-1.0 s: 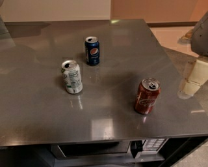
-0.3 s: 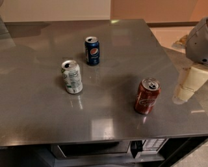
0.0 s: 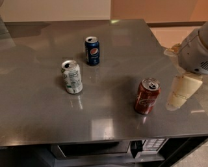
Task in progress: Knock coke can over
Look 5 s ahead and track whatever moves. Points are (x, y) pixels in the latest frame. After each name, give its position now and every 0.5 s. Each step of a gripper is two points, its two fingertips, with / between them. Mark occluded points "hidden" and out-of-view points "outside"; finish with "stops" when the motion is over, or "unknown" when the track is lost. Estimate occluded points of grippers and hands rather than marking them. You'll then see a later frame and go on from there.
red coke can: (147, 96) (147, 96) (147, 96) (147, 96) (147, 97) (146, 97) (145, 94) (144, 91) (143, 89) stops
robot gripper: (170, 109)/(164, 53) (163, 115)/(157, 61) (155, 119)/(150, 66) (148, 119)/(144, 72) (143, 111)/(141, 79) (140, 105)/(140, 83) (139, 102)/(139, 83) (138, 99)/(138, 82) (137, 98)/(138, 81) (137, 99)/(138, 82) (137, 99)/(138, 83)

